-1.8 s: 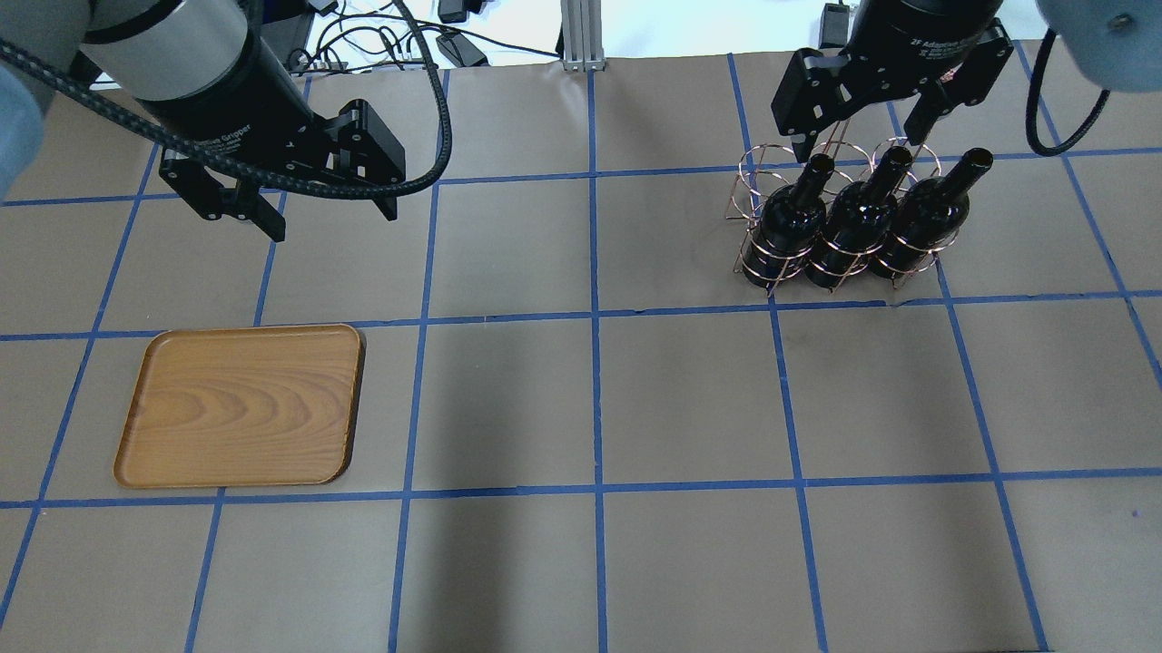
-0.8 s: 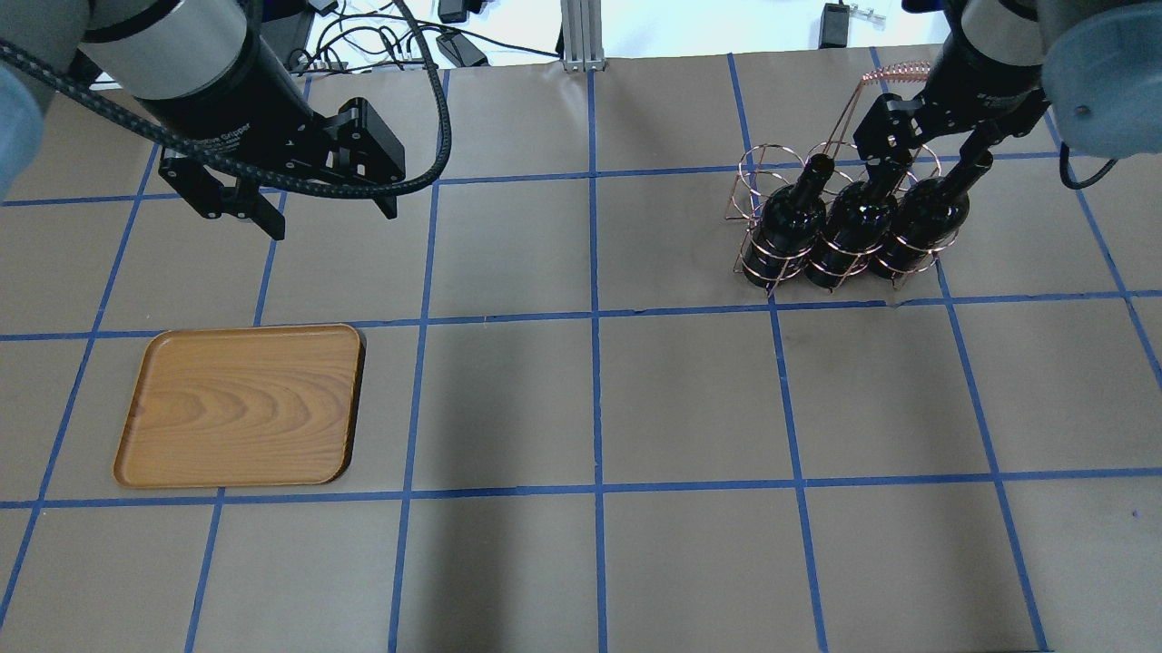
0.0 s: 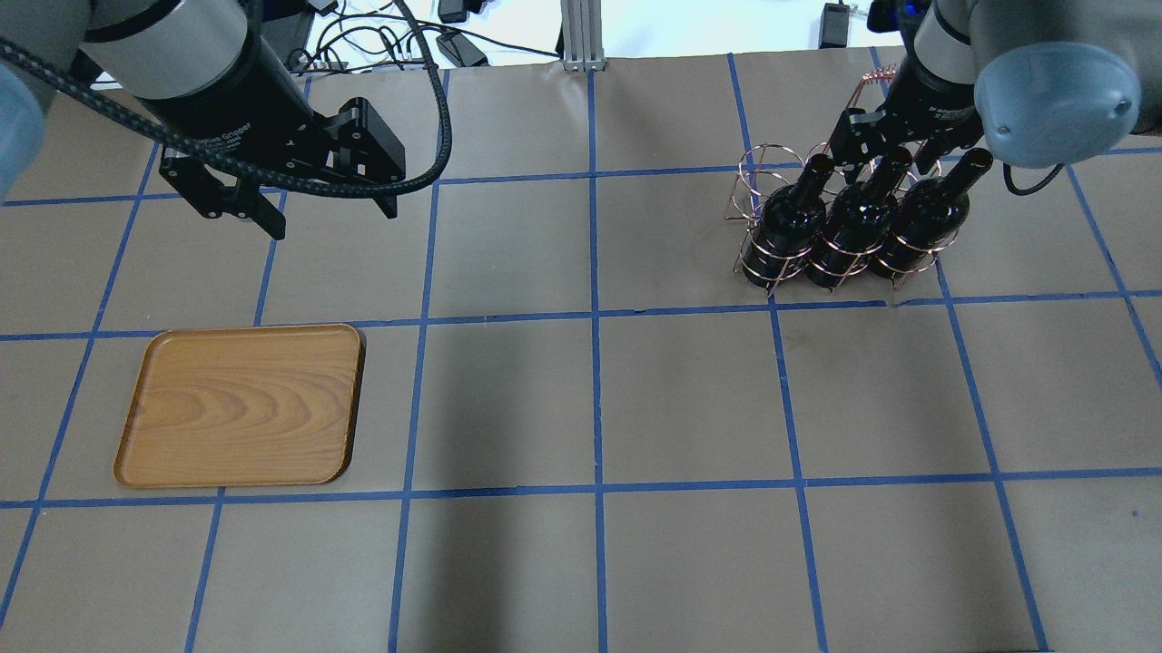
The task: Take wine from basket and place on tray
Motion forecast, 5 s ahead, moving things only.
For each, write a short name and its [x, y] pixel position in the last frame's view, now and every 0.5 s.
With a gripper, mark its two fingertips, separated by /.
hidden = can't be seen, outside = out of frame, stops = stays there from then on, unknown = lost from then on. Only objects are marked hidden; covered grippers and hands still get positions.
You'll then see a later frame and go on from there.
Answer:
dark wine bottle: [857, 221] [857, 221] [858, 218] [876, 198] [911, 163] [784, 221] [621, 277] [558, 313] stops
robot's left gripper: [295, 235]/[393, 216] [295, 235]/[393, 216] [295, 235]/[393, 216] [295, 235]/[393, 216] [295, 236]/[393, 216] [294, 235]/[392, 216] [291, 233]/[389, 215] [276, 226]/[374, 209] [263, 226]/[361, 207] stops
robot's right gripper: [854, 173]/[924, 164] [860, 178]/[916, 170] [870, 181]/[908, 176] [882, 162]/[911, 158] [943, 81]/[981, 77] [798, 156]/[839, 155] [586, 235]/[619, 236] [540, 274]/[569, 275] [537, 282]/[566, 282] [537, 278]/[582, 278] [576, 193]/[666, 191]

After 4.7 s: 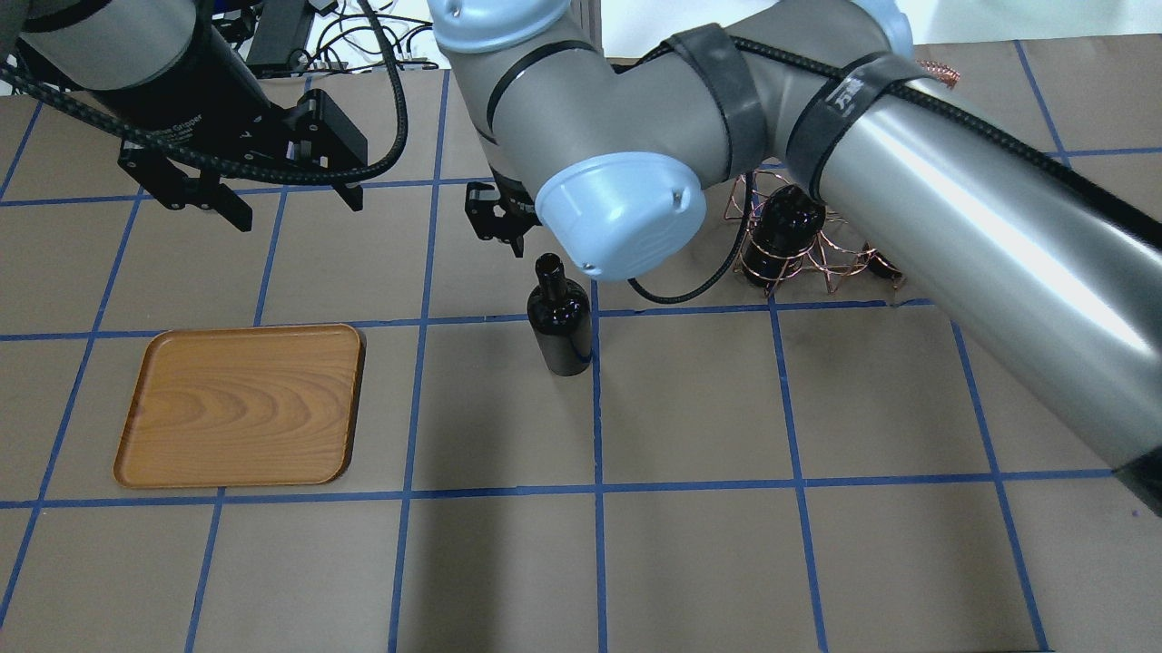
dark wine bottle: [559, 317] [559, 317] [559, 317] [559, 317] [559, 317] [559, 317] [559, 317] [559, 317] [564, 317] [522, 319] [400, 336]
robot's left gripper: [263, 227]/[361, 208] [264, 228]/[362, 209] [278, 218]/[372, 200] [330, 182]/[416, 167] [450, 221]/[533, 203] [509, 262]/[593, 245] [530, 282]/[612, 269] [522, 283]/[600, 275] [542, 285]/[577, 281] [499, 283]/[528, 280] [331, 292]/[361, 291]
robot's right gripper: [529, 251]/[600, 252] [660, 161]/[756, 154] [763, 175]/[863, 159] [789, 167]/[889, 153] [793, 163]/[894, 150] [796, 161]/[898, 147] [794, 145]/[895, 130] stops

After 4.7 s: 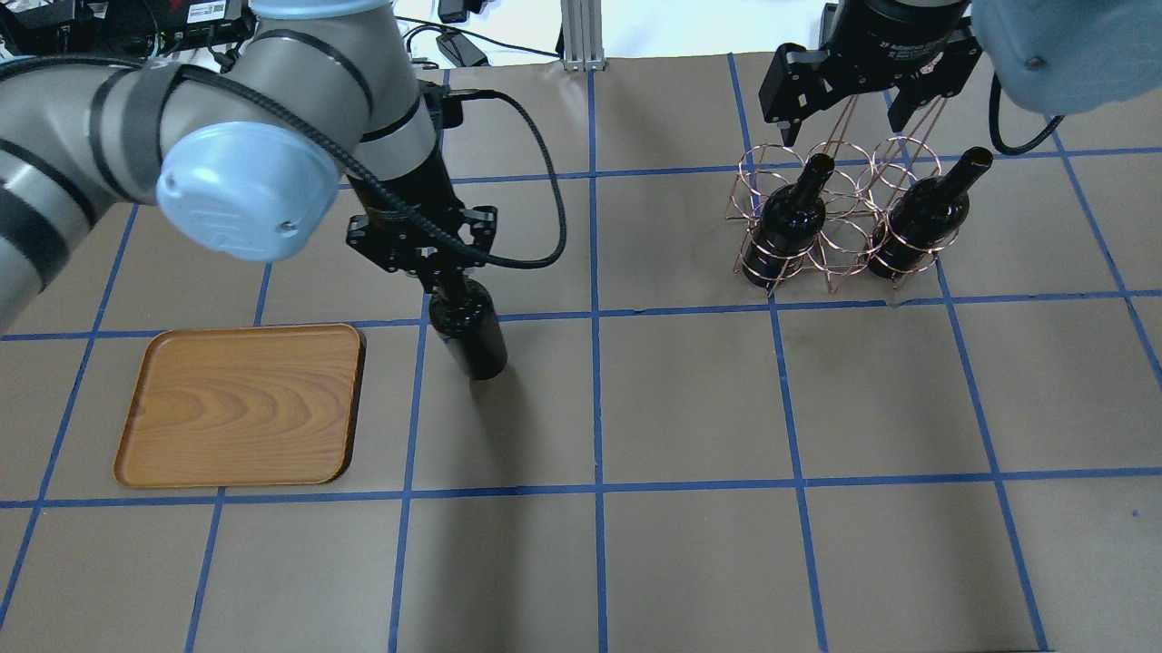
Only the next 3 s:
dark wine bottle: [467, 323] [351, 345] [235, 368] [187, 386] stops
robot's left gripper: [442, 288]/[470, 286] [244, 301]/[274, 300] [126, 343]/[155, 344] [127, 350]/[154, 350] [93, 332]/[160, 332] [81, 232]/[167, 227] [229, 191]/[332, 172]

